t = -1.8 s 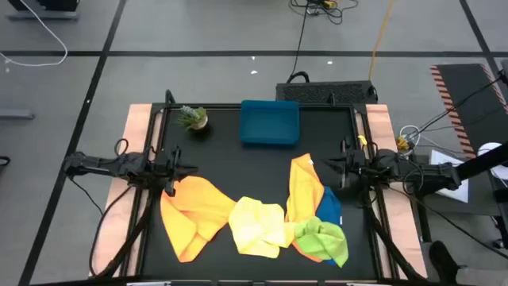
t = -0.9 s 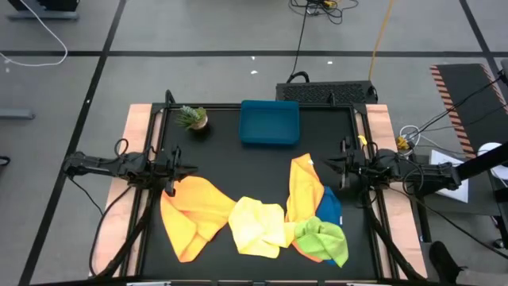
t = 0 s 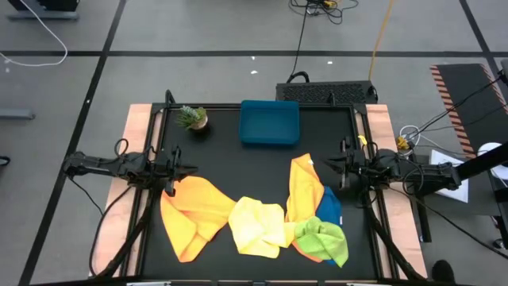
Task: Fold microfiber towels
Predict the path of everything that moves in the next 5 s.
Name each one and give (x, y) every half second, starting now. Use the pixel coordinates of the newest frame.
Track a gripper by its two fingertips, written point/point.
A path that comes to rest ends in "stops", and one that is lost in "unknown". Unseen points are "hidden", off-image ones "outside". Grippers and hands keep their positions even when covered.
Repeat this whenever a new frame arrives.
right gripper: (324, 160)/(324, 162) (324, 160)/(324, 162) (324, 160)/(324, 162) (324, 160)/(324, 162) (322, 160)/(322, 162) (321, 160)/(321, 162) (321, 160)/(321, 162) (321, 160)/(321, 162) (321, 160)/(321, 162) (326, 162)/(326, 164) (337, 176)/(338, 178)

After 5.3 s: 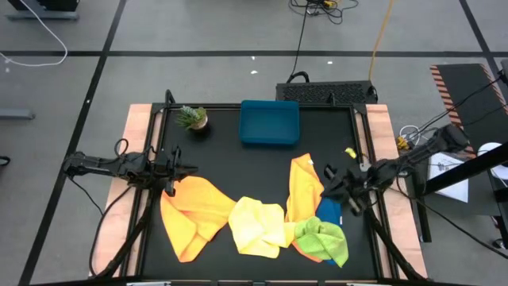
right gripper: (320, 194)/(321, 196) (288, 224)/(290, 226) (275, 215)/(276, 218) (278, 216)/(279, 218) (281, 225)/(283, 230) (277, 225)/(282, 236) (277, 227)/(283, 238) (276, 241)/(280, 246) (280, 237)/(285, 247) stops

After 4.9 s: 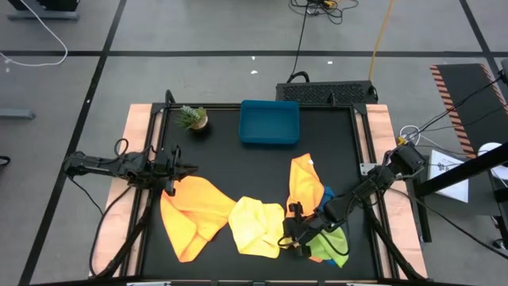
yellow towel: (259, 227) (259, 226) (260, 226) (260, 226) (260, 223) (261, 217) (261, 210) (259, 208) (252, 211) stops
orange towel: (305, 206) (305, 205) (306, 205) (306, 205) (304, 204) (300, 203) (297, 201) (292, 200) (284, 200) stops
left gripper: (198, 167)/(198, 169) (198, 167)/(198, 169) (198, 167)/(198, 169) (198, 166)/(198, 169) (198, 169)/(198, 171) (197, 175)/(196, 177) (195, 181)/(195, 184) (208, 194)/(207, 197) (241, 218)/(240, 221) (231, 217)/(230, 221) (226, 212)/(227, 218)
right gripper: (283, 238)/(287, 247) (284, 239)/(287, 245) (285, 239)/(286, 242) (284, 237)/(285, 240) (282, 232)/(284, 234) (280, 221)/(280, 224) (277, 210)/(277, 214) (275, 202)/(274, 207) (272, 199)/(271, 204) stops

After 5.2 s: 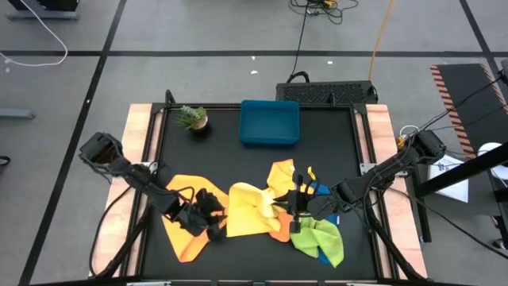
yellow towel: (252, 211) (249, 211) (249, 211) (249, 214) (247, 200) (205, 207) (211, 208) (213, 209) (218, 213) (220, 219) (220, 222)
orange towel: (284, 200) (280, 200) (279, 200) (279, 200) (279, 201) (273, 206) (274, 206) (309, 192) (323, 188) stops
green towel: (319, 239) (318, 238) (318, 238) (318, 238) (318, 240) (317, 241) (317, 239) (327, 239) (331, 238) stops
blue towel: (323, 218) (322, 218) (322, 218) (322, 218) (322, 218) (322, 218) (322, 218) (341, 219) (347, 220) stops
left gripper: (225, 208)/(227, 216) (225, 202)/(231, 214) (228, 198)/(232, 208) (231, 203)/(233, 207) (229, 194)/(229, 196) (202, 195)/(202, 196) (210, 198)/(210, 200) (212, 200)/(212, 201) (211, 208)/(211, 211) (220, 212)/(220, 214) (226, 214)/(226, 215)
right gripper: (272, 199)/(271, 204) (270, 199)/(268, 204) (270, 199)/(268, 204) (271, 199)/(269, 205) (274, 199)/(273, 207) (275, 204)/(276, 217) (264, 211)/(264, 223) (289, 209)/(285, 224) (301, 202)/(302, 219) (279, 203)/(280, 218) (257, 204)/(257, 216)

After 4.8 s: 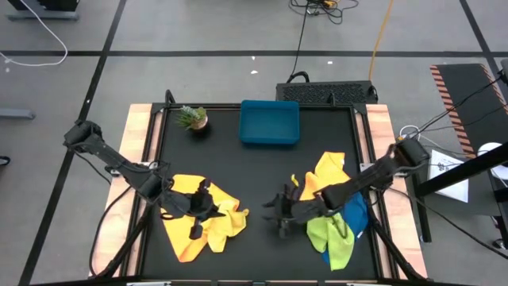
yellow towel: (220, 222) (220, 222) (220, 222) (221, 222) (229, 223) (239, 224) (248, 223) (252, 215) (256, 207) (270, 205) (272, 205)
left gripper: (226, 214)/(226, 215) (226, 214)/(226, 215) (226, 214)/(226, 215) (227, 214)/(227, 215) (229, 222)/(228, 226) (231, 232)/(229, 239) (231, 237)/(228, 248) (221, 219)/(224, 239) (212, 201)/(219, 230) (236, 230)/(249, 243) (244, 224)/(248, 235)
right gripper: (262, 206)/(262, 218) (248, 202)/(251, 214) (245, 202)/(248, 214) (248, 206)/(249, 210) (255, 203)/(256, 206) (263, 199)/(264, 202) (271, 195)/(271, 198) (278, 191)/(278, 194) (284, 188)/(284, 190) (281, 179)/(281, 181) (279, 177)/(279, 179)

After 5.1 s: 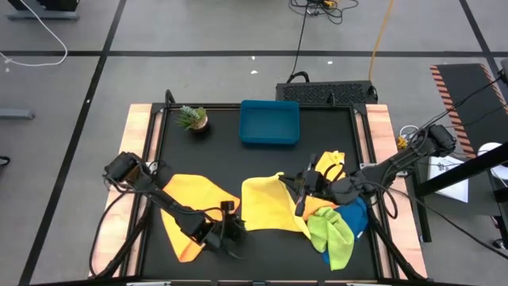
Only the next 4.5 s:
left gripper: (245, 221)/(247, 233) (246, 220)/(247, 233) (247, 220)/(247, 233) (243, 226)/(244, 229) (240, 231)/(240, 234) (237, 231)/(238, 233) stops
right gripper: (279, 176)/(279, 179) (279, 177)/(279, 180) (279, 178)/(279, 180) (281, 180)/(281, 183) (295, 170)/(294, 173) (296, 190)/(292, 196) (296, 209)/(290, 219) (291, 207)/(287, 226) (287, 216)/(285, 234) (284, 224)/(284, 239)

